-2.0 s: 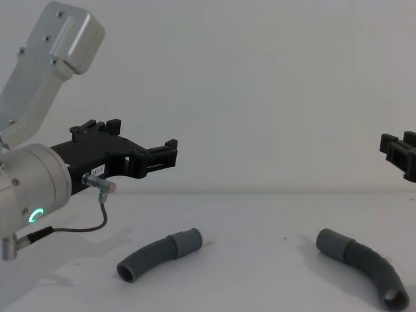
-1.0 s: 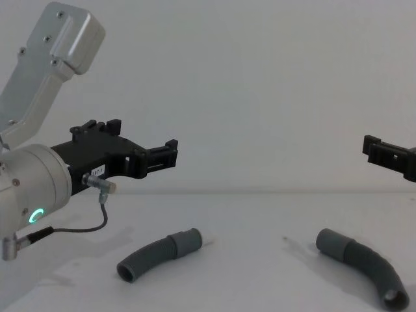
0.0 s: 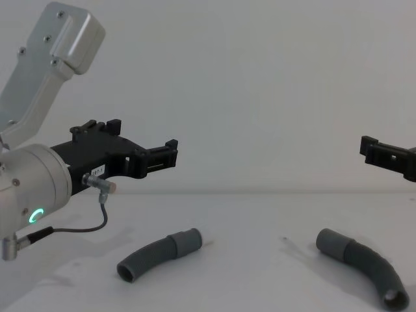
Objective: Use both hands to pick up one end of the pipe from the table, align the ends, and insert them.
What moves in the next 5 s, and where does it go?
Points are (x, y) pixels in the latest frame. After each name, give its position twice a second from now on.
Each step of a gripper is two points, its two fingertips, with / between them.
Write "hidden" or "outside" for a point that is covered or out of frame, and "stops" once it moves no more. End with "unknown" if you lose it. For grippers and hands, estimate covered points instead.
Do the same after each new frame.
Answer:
left gripper: (173, 150)/(115, 128) (172, 157)/(118, 131) (166, 182)/(117, 152) (164, 206)/(120, 173) (175, 226)/(133, 193) (185, 239)/(143, 206) (191, 248)/(151, 215) (193, 254)/(152, 223) (189, 256)/(154, 230) (184, 254)/(161, 236) (180, 252)/(165, 239)

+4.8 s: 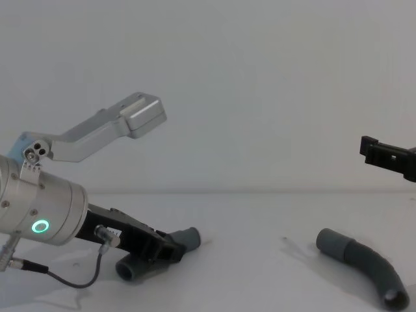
right gripper: (365, 146)/(415, 138) (361, 149)/(415, 142) (344, 165)/(398, 156) (337, 196)/(385, 187) (343, 216)/(389, 205) (344, 235)/(389, 220) (345, 248)/(388, 232) (345, 262)/(387, 244) (347, 268)/(384, 251) (350, 268)/(380, 254) (356, 267)/(377, 255)

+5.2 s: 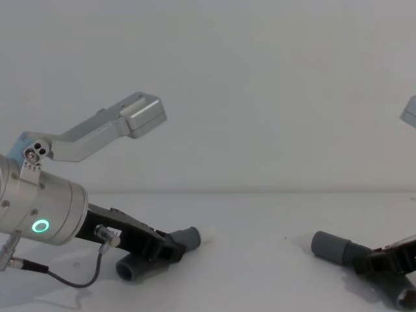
gray hose with white connector: (162, 250) (162, 250) (174, 218) (183, 190) (183, 182) (185, 178) (195, 178) (203, 182) (208, 186) (212, 190) (214, 191)
gray hose with wide cuff: (368, 263) (366, 261) (350, 218) (339, 184) (351, 187) (363, 197) (367, 200) (369, 202) (368, 200) (363, 197) (359, 196)
left gripper: (180, 252)/(165, 239) (181, 252)/(165, 239) (192, 221)/(176, 207) (200, 196)/(185, 180) (196, 190)/(185, 172) (195, 186)/(188, 166) (204, 187)/(198, 166) (211, 193)/(206, 170) (216, 197)/(212, 174) (219, 200)/(215, 177) (221, 202)/(216, 179)
right gripper: (358, 266)/(376, 255) (356, 263)/(374, 253) (339, 221)/(357, 210) (328, 188)/(344, 174) (341, 193)/(353, 174) (359, 208)/(365, 185) (364, 211)/(369, 189) (366, 213)/(371, 191) (364, 211)/(370, 189) (359, 209)/(365, 186) (354, 206)/(359, 185)

